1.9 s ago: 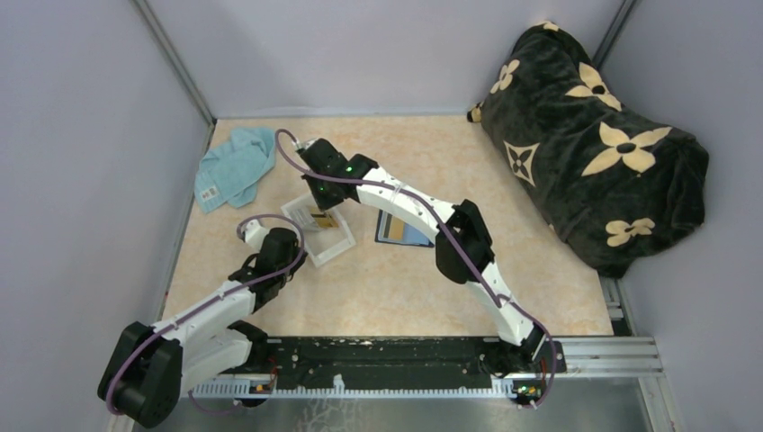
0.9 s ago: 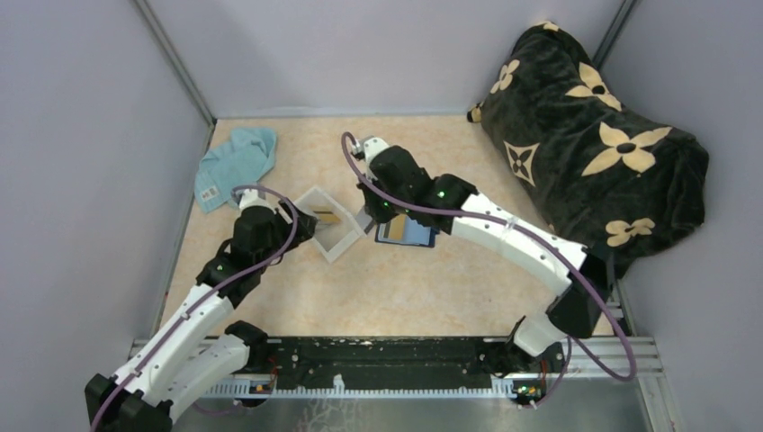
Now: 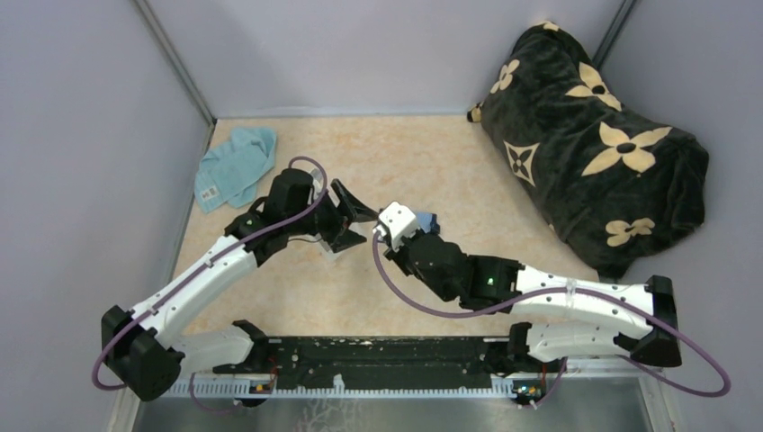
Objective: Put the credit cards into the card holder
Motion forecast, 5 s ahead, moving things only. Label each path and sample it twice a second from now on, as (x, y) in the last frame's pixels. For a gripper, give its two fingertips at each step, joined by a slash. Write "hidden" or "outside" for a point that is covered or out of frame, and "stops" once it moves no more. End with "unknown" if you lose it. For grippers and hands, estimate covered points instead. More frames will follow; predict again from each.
silver credit card: hidden (384, 235) (387, 238) (389, 237) (395, 236) (397, 228) stops
robot's left gripper: (367, 238)/(381, 217) (378, 243)/(389, 224) (384, 236)/(386, 232) (383, 242)/(383, 242) (390, 238)/(390, 238) (398, 221)/(398, 221) (396, 224)/(396, 224) (396, 221)/(396, 221) (396, 217)/(396, 217) (399, 220)/(399, 220) (404, 224)/(404, 224)
robot's right gripper: (392, 235)/(392, 235) (384, 240)/(384, 240) (381, 243)/(381, 243) (379, 257)/(389, 246) (409, 232)/(428, 228) (432, 214)/(439, 215) (418, 222)/(418, 222) (423, 219)/(423, 219) (425, 220)/(425, 220) stops

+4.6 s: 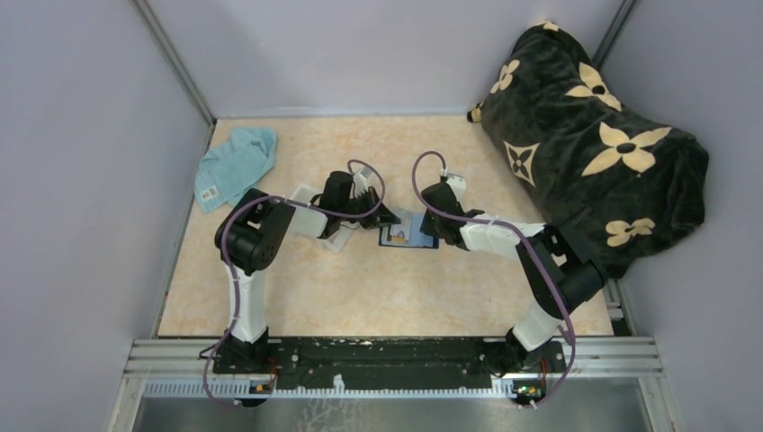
robot's right gripper: (427, 224)/(427, 224) (428, 224)/(428, 224) (437, 219)/(437, 219) (449, 224)/(449, 224) (435, 219)/(436, 219) (437, 231)/(438, 231) (450, 237)/(451, 237) (448, 237)/(449, 237) stops

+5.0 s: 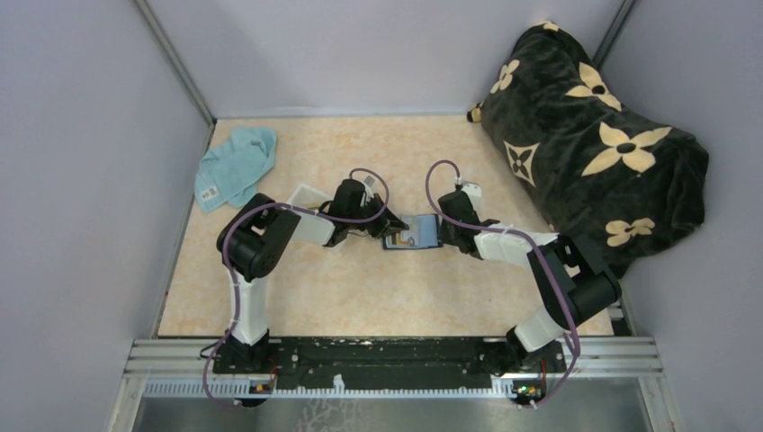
silver credit card: (409, 232) (408, 228) (405, 226) (402, 224) (399, 223) (396, 220) stops
blue card holder: (412, 232) (411, 229) (409, 226) (407, 224) (404, 223) stops
robot's left gripper: (408, 227)/(408, 227) (407, 224)/(407, 224) (406, 220)/(406, 220) (402, 222)/(402, 222) (399, 219)/(399, 219) (394, 217)/(395, 217) stops
robot's right gripper: (445, 233)/(446, 233) (444, 231)/(445, 231) (443, 230)/(443, 230) (439, 226)/(440, 226) (438, 225)/(439, 225) (436, 224)/(437, 225) (437, 227)/(443, 228) (433, 222)/(441, 223) (431, 216)/(439, 217) (437, 214)/(437, 214) (437, 213)/(437, 213)

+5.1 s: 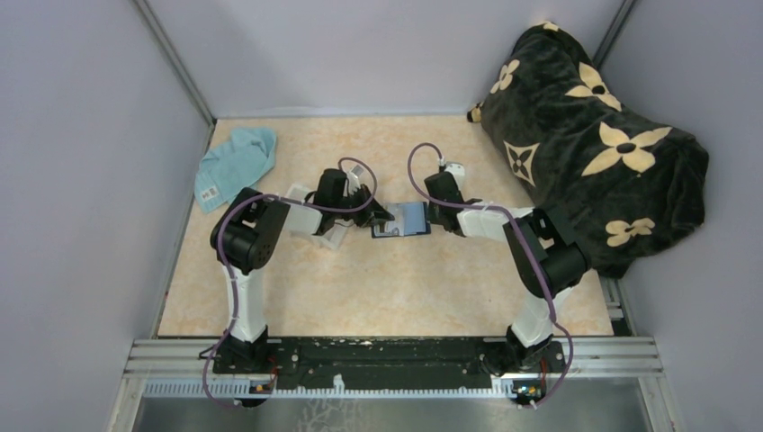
silver credit card: (393, 220) (395, 220) (396, 220) (402, 222) (401, 222) (400, 222) (404, 222) (408, 222) stops
robot's left gripper: (392, 217)/(392, 217) (392, 214)/(392, 214) (394, 215)/(394, 215) (400, 221)/(403, 219) (390, 222)/(401, 218) (388, 224)/(399, 219) (400, 228)/(410, 224) (401, 229)/(411, 226) (403, 221)/(412, 218) (407, 225)/(415, 222) (403, 220)/(415, 216)

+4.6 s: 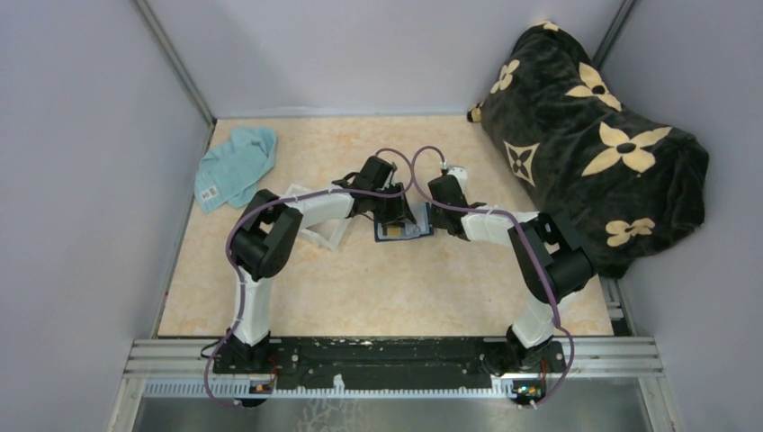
robot's left gripper: (406, 225)/(416, 222) (402, 214)/(415, 210) (381, 218)/(394, 215) (366, 229)/(379, 226) (343, 212)/(356, 205) (310, 219)/(320, 209) (300, 220)/(309, 210) stops
robot's right gripper: (436, 218)/(436, 218) (436, 220)/(441, 220) (442, 220)/(449, 221) (426, 221)/(434, 221) (401, 200)/(408, 199) (332, 193)/(339, 188) (310, 213)/(316, 208) (309, 214)/(315, 208) (310, 213)/(314, 209) (316, 203)/(316, 203) (326, 200)/(326, 200)

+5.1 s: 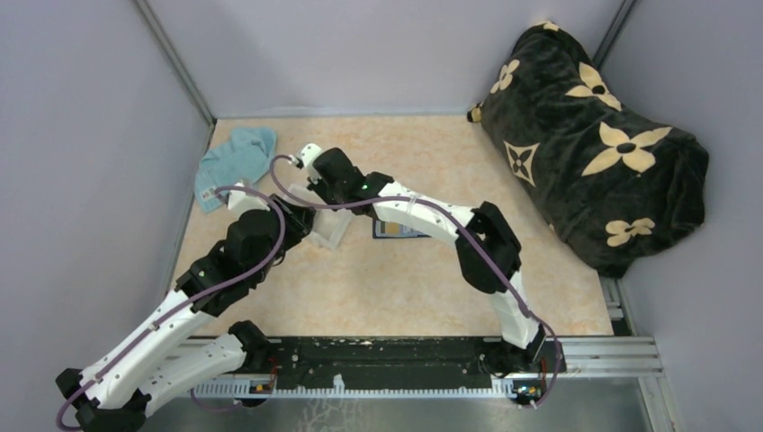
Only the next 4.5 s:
gold credit card: hidden (359, 206) (367, 228) (375, 249) (384, 270) (387, 266) (391, 254) (396, 241) stops
robot's left gripper: (301, 217)/(313, 209) (327, 211)/(348, 209) (361, 229)/(374, 238) (378, 249)/(386, 261) (381, 257)/(384, 262) (385, 261)/(385, 261) (388, 253)/(388, 253) (392, 237)/(392, 237) stops
robot's right gripper: (328, 194)/(328, 194) (366, 206)/(366, 206) (396, 247)/(396, 247) (401, 261)/(401, 261) (393, 265)/(393, 265) (397, 258)/(399, 257) (405, 253)/(413, 250) (405, 248)/(412, 246) (410, 243)/(418, 241) (405, 241)/(412, 238)

